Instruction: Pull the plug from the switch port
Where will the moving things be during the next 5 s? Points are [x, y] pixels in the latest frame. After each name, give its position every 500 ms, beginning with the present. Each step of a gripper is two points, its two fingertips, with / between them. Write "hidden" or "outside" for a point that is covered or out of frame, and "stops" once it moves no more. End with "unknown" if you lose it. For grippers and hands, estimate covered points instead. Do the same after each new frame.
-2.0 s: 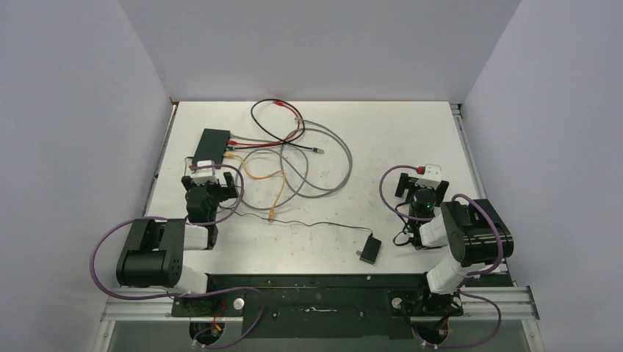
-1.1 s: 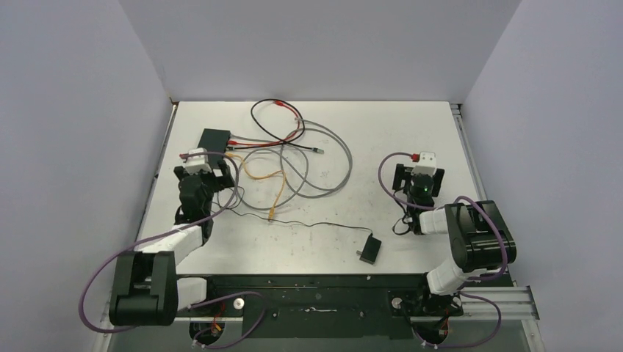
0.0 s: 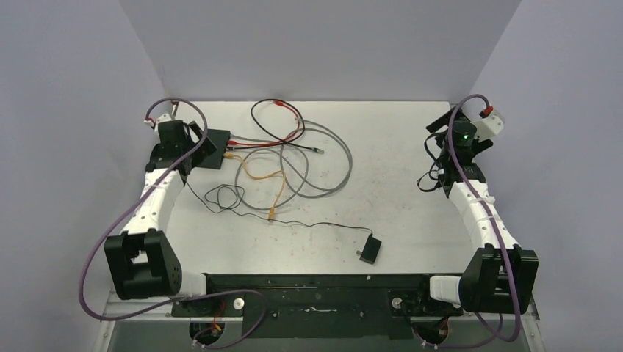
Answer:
black network switch: [211, 148] [211, 148] [211, 148] [211, 148] [211, 148] [211, 148] [221, 150] [249, 160] [263, 171] stops
grey ethernet cable: [294, 165] [294, 165] [294, 165] [294, 165] [294, 165] [294, 165] [298, 167] [323, 172] [339, 177] stops
red ethernet cable: [275, 128] [275, 128] [275, 128] [275, 128] [275, 128] [275, 128] [281, 130] [303, 137] [314, 143] stops
black ethernet cable: [277, 127] [277, 127] [277, 127] [277, 127] [277, 127] [277, 127] [284, 129] [310, 136] [321, 142] stops
yellow ethernet cable: [264, 180] [264, 180] [264, 180] [264, 180] [264, 180] [264, 180] [271, 183] [305, 194] [327, 200] stops
thin black power cord: [253, 204] [253, 204] [253, 204] [253, 204] [253, 204] [253, 204] [256, 206] [263, 217] [265, 222] stops
robot's left gripper: [187, 165]/[210, 147] [182, 179]/[205, 163] [181, 158]/[202, 139] [188, 151]/[206, 133] [193, 143]/[209, 130] [198, 146]/[213, 134] [209, 147]/[221, 140] [238, 156]/[250, 152] [250, 171]/[265, 168] [227, 143]/[255, 137] [191, 135]/[215, 117]
robot's right gripper: [440, 121]/[461, 142] [424, 129]/[440, 150] [413, 147]/[429, 168] [403, 160]/[420, 179] [394, 166]/[412, 183] [386, 172]/[404, 187] [386, 173]/[404, 188] [382, 172]/[402, 187] [380, 171]/[400, 184] [378, 165]/[399, 175] [386, 155]/[410, 165]

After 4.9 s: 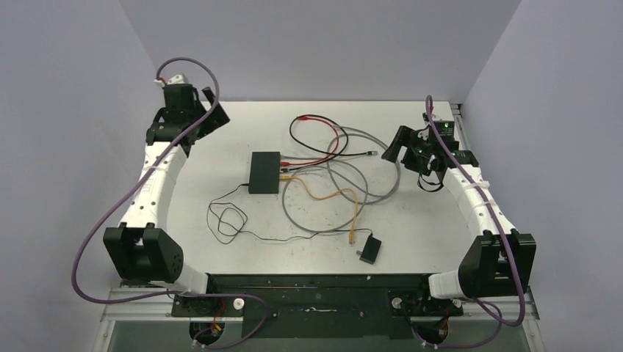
black network switch: [265, 172] [265, 172] [265, 172] [265, 172] [265, 172] [265, 172] [265, 172] [264, 174] [265, 176] [266, 189] [271, 200]
grey ethernet cable: [341, 178] [341, 178] [341, 178] [341, 178] [341, 178] [341, 178] [341, 178] [341, 178] [341, 180] [343, 187] [349, 195]
red ethernet cable: [315, 144] [315, 144] [315, 144] [315, 144] [315, 144] [315, 144] [315, 144] [315, 145] [315, 145] [315, 154] [317, 164]
black ethernet cable: [322, 143] [322, 143] [322, 143] [322, 143] [322, 143] [322, 143] [322, 143] [322, 143] [322, 144] [321, 152] [323, 162]
yellow ethernet cable: [329, 200] [329, 200] [329, 200] [329, 200] [329, 200] [329, 200] [329, 200] [329, 200] [331, 200] [336, 206] [345, 213]
thin black power cord: [265, 223] [265, 223] [265, 223] [265, 223] [265, 223] [265, 223] [265, 223] [265, 224] [265, 224] [265, 233] [266, 244]
robot's left gripper: [198, 132]/[225, 117] [191, 159]/[210, 138] [217, 173]/[235, 155] [240, 161]/[265, 153] [249, 169]/[275, 168] [252, 175]/[278, 179] [250, 161]/[277, 162] [259, 152]/[279, 150] [256, 157]/[274, 155] [257, 170]/[275, 168] [266, 180]/[284, 178]
robot's right gripper: [384, 157]/[407, 166] [393, 153]/[416, 166] [387, 161]/[409, 174] [372, 159]/[394, 168] [337, 154]/[360, 158] [334, 156]/[357, 159] [318, 148]/[340, 149] [319, 157]/[342, 156] [323, 161]/[346, 161] stops

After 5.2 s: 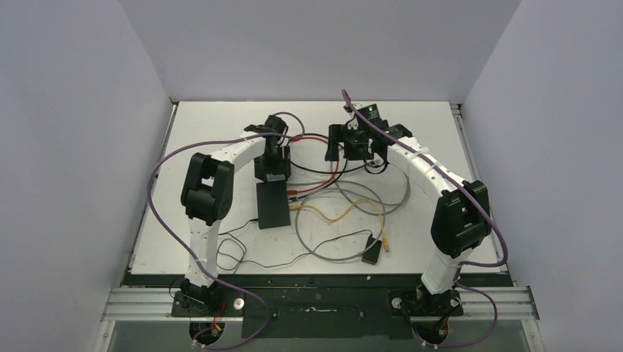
black network switch: [273, 204] [277, 211] [277, 211] [277, 211] [277, 211] [277, 212] [279, 214] [284, 215] [288, 215] stops
grey ethernet cable: [350, 197] [354, 202] [354, 202] [354, 202] [354, 202] [354, 202] [356, 203] [360, 204] stops
black ethernet cable: [323, 165] [326, 170] [326, 170] [326, 170] [326, 170] [326, 171] [328, 172] [331, 174] stops
yellow ethernet cable: [348, 216] [352, 220] [352, 220] [352, 220] [352, 220] [352, 220] [354, 222] [359, 224] [364, 226] stops
robot's left gripper: [268, 182]/[286, 181] [274, 186]/[296, 186] [259, 176]/[286, 175] [238, 207]/[260, 195] [250, 210]/[265, 196] [258, 206]/[269, 192] [263, 204]/[273, 192] [265, 205]/[274, 194] [271, 204]/[279, 193] [267, 203]/[277, 193] [272, 209]/[282, 200]
robot's right gripper: [327, 159]/[351, 158] [353, 131]/[382, 130] [327, 148]/[351, 144] [292, 162]/[312, 157] [282, 188]/[297, 186] [283, 189]/[295, 189] [286, 196]/[299, 191] [279, 196]/[289, 194] [281, 195]/[287, 195] [288, 185]/[301, 182] [292, 197]/[305, 194]

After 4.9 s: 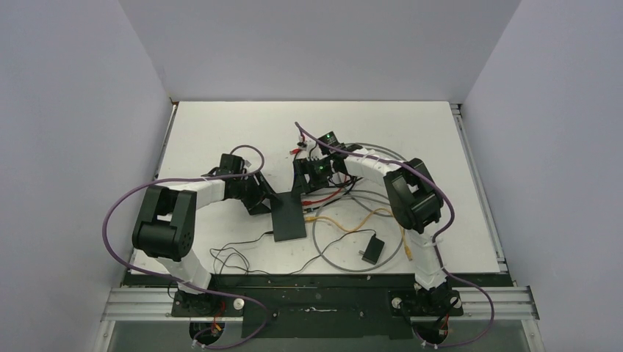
black network switch: [288, 216] [292, 214] [295, 211] [296, 208] [292, 204] [289, 195] [289, 188] [294, 187] stops
red ethernet cable: [326, 176] [329, 177] [331, 176] [332, 173] [332, 173] [333, 170] [335, 167] stops
black ethernet cable: [334, 176] [337, 177] [340, 177] [341, 175] [342, 174] [342, 172] stops
robot's left gripper: [271, 210]/[281, 200] [277, 206]/[285, 196] [281, 199]/[288, 188] [282, 196]/[289, 185] [277, 187]/[290, 173] [269, 172]/[282, 162] [281, 172]/[286, 165] [288, 173]/[290, 169] stops
robot's right gripper: [292, 196]/[305, 193] [295, 194]/[305, 193] [300, 188]/[307, 190] [302, 184]/[305, 185] [302, 179]/[305, 180] [302, 167]/[304, 168] [301, 160]/[302, 161] [304, 158]/[305, 159] [305, 156]/[306, 157] [306, 157]/[313, 158] [306, 166]/[314, 165]

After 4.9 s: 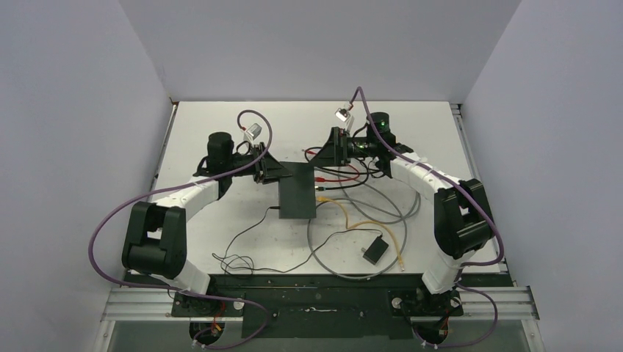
black network switch: [297, 191] [299, 189] [295, 188] [294, 186] [296, 182] [294, 183] [290, 182] [291, 172] stops
yellow ethernet cable: [362, 227] [364, 229] [358, 227] [357, 223] [356, 219] [354, 215] [350, 212] [352, 199] stops
robot's right gripper: [309, 164]/[316, 164] [298, 169]/[302, 169] [299, 164]/[300, 165] [299, 163]/[300, 164] [300, 161]/[301, 162] [301, 156]/[307, 158] [317, 139]/[329, 135] [333, 147]/[344, 140] [328, 148]/[335, 142] [314, 154]/[317, 150] [315, 154]/[319, 149]

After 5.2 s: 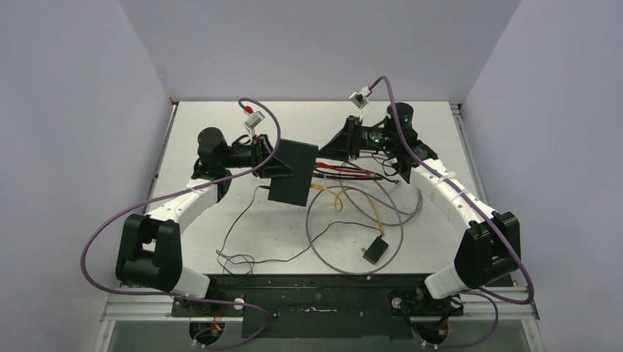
black network switch: [293, 173] [293, 174] [293, 174] [293, 174] [292, 172] [288, 168] [281, 159] [282, 160] [285, 167] [283, 168] [276, 167]
grey ethernet cable: [363, 206] [363, 206] [363, 208] [363, 209] [361, 211] [358, 213] [355, 214] [355, 212] [353, 209] [350, 206] [349, 205]
red ethernet cable: [349, 172] [349, 173] [349, 176] [349, 177] [348, 178] [345, 179] [340, 170] [340, 170] [341, 173] [337, 172] [331, 162]
black ethernet cable: [354, 175] [355, 176] [355, 179] [355, 181] [355, 183] [351, 184] [346, 175] [346, 174] [348, 176] [346, 173] [340, 169]
yellow ethernet cable: [351, 201] [351, 202] [351, 203] [351, 204] [350, 204] [346, 204] [340, 196] [340, 197] [342, 200] [340, 201] [332, 197]
thin black power cord: [274, 241] [274, 241] [274, 241] [274, 241] [274, 241] [273, 238] [268, 230] stops
robot's left gripper: [296, 169]/[295, 171] [296, 170]/[296, 172] [296, 171]/[296, 172] [296, 171]/[295, 173] [294, 168]/[294, 169] [293, 165]/[292, 167] [285, 154]/[285, 156] [286, 156]/[286, 158] [289, 161]/[289, 163] [286, 164]/[288, 165] [280, 163]/[283, 163]
robot's right gripper: [317, 154]/[320, 150] [319, 151]/[320, 150] [318, 155]/[320, 153] [319, 153]/[320, 153] [320, 153]/[321, 152] [322, 156]/[322, 155] [325, 161]/[326, 160] [325, 154]/[326, 154] [321, 145]/[322, 144] [322, 140]/[336, 137] [339, 164]/[360, 159]

